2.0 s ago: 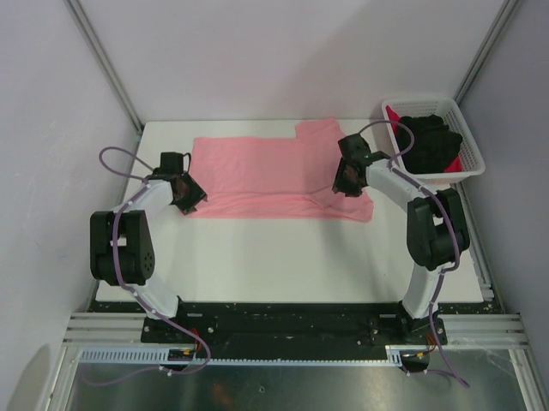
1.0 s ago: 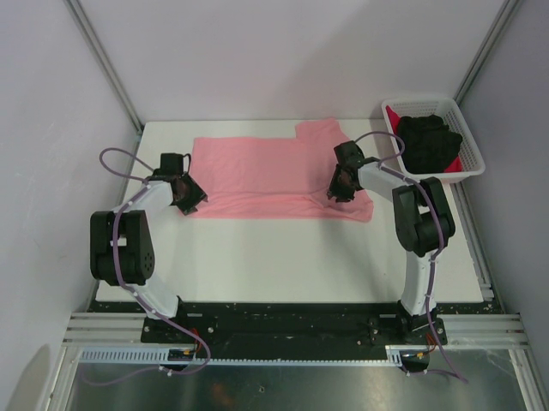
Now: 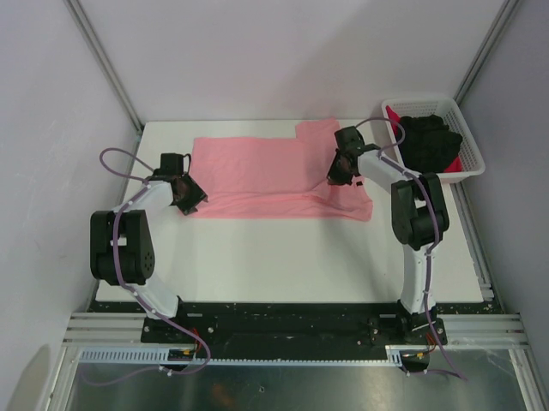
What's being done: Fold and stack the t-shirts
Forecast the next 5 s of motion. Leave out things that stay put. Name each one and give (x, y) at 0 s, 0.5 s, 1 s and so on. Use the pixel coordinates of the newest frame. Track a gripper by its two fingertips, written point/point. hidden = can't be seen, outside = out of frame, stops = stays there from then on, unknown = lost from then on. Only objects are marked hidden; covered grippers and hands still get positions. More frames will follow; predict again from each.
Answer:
robot's right gripper: (331, 183)/(331, 183) (326, 179)/(328, 180) (325, 171)/(333, 173) (333, 187)/(333, 187) (328, 193)/(328, 193) (316, 170)/(316, 170) (332, 187)/(336, 188) (359, 206)/(365, 209) (361, 209)/(367, 212) (364, 213)/(365, 213) (367, 210)/(367, 210)

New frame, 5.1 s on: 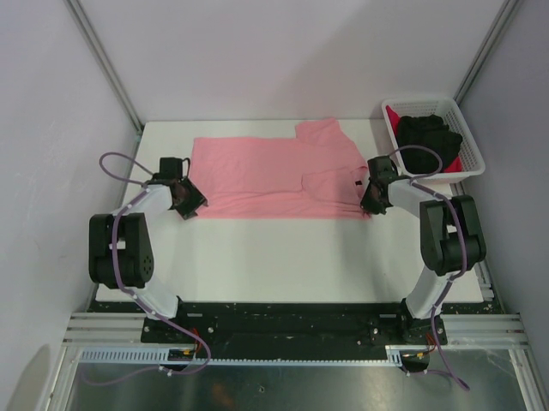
pink t-shirt: (280, 175) (280, 175) (280, 175) (280, 175) (280, 175) (280, 175) (280, 175) (278, 180) (276, 209) (275, 215) (275, 220)
robot's left gripper: (197, 213)/(205, 205) (174, 218)/(183, 209) (174, 224)/(182, 216) (172, 217)/(181, 207) (176, 221)/(183, 213) (176, 220)/(182, 213) (177, 217)/(180, 214) (176, 220)/(176, 220) (166, 250)/(166, 250) (157, 269)/(169, 254) (171, 190)/(183, 181)
robot's right gripper: (367, 211)/(367, 211) (365, 210)/(369, 211) (365, 211)/(370, 213) (366, 212)/(372, 214) (367, 212)/(374, 215) (366, 212)/(376, 216) (368, 213)/(368, 213) (367, 218)/(367, 218) (367, 254)/(367, 254) (364, 262)/(379, 275) (349, 214)/(367, 224)

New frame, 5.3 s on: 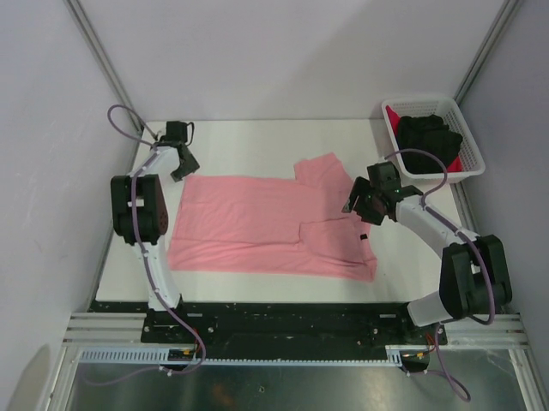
robot's left gripper: (182, 178)/(191, 172) (185, 177)/(192, 172) (187, 175)/(189, 174) (187, 176)/(187, 176) (186, 176)/(186, 176) (186, 176)/(186, 176) (185, 170)/(185, 170) (181, 160)/(181, 160) (177, 183)/(177, 183) (175, 196)/(175, 196) (173, 205)/(173, 205)
robot's right gripper: (344, 210)/(361, 218) (341, 204)/(358, 212) (338, 200)/(354, 207) (341, 166)/(356, 173) (337, 157)/(349, 161) (335, 163)/(340, 164) (341, 157)/(341, 157) (347, 149)/(347, 149) (354, 180)/(354, 180) (352, 201)/(352, 201) (358, 205)/(358, 205)

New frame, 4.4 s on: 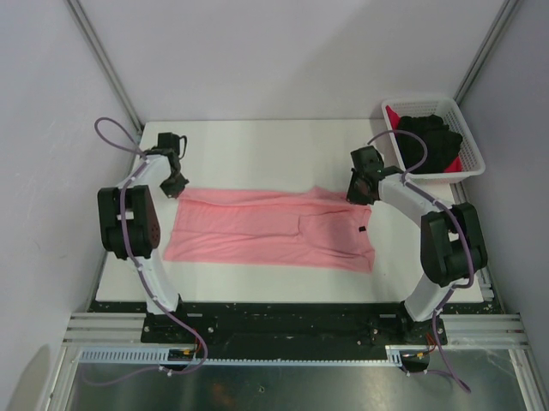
robot's left gripper: (175, 196)/(175, 196) (173, 202)/(173, 202) (174, 210)/(174, 210) (173, 212)/(173, 212) (169, 221)/(180, 211) (226, 197)/(239, 192) (300, 194)/(312, 195) (312, 202)/(322, 203) (317, 204)/(323, 205) stops
robot's right gripper: (352, 202)/(352, 202) (358, 202)/(358, 202) (358, 214)/(358, 214) (355, 223)/(355, 223) (349, 226)/(359, 228) (343, 210)/(354, 213) (359, 220)/(370, 224) (362, 223)/(372, 227) (360, 223)/(370, 227) (360, 221)/(368, 225) (359, 222)/(364, 225)

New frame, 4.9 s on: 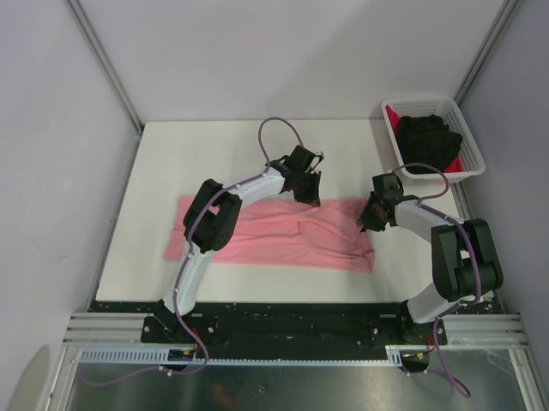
robot's left gripper: (320, 205)/(320, 205) (319, 206)/(319, 206) (315, 208)/(315, 208) (306, 216)/(306, 216) (303, 220)/(303, 220) (301, 221)/(301, 221) (299, 223)/(299, 223) (303, 237)/(303, 237) (299, 241)/(303, 242) (301, 229)/(310, 230) (306, 240)/(313, 241)
robot's right gripper: (359, 223)/(364, 225) (361, 223)/(361, 223) (360, 219)/(360, 219) (354, 221)/(354, 221) (353, 223)/(353, 223) (350, 227)/(350, 227) (350, 229)/(350, 229) (355, 246)/(355, 246) (350, 250)/(353, 251) (349, 243)/(357, 246) (346, 242)/(353, 244)

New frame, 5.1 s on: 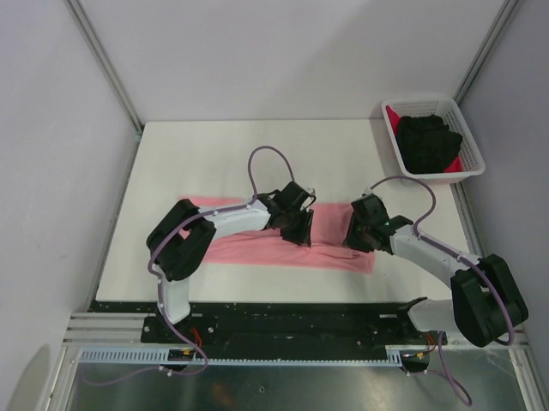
robot's left gripper: (303, 244)/(310, 245) (298, 249)/(305, 251) (254, 218)/(261, 216) (236, 225)/(243, 222) (236, 224)/(240, 222) (235, 221)/(235, 221) (235, 218)/(241, 215) (237, 219)/(237, 218) (233, 217)/(233, 217) (203, 225)/(211, 220) (179, 229)/(186, 223)
robot's right gripper: (344, 244)/(350, 246) (344, 248)/(350, 250) (346, 257)/(352, 258) (345, 254)/(351, 256) (346, 254)/(352, 256) (346, 254)/(352, 256) stops

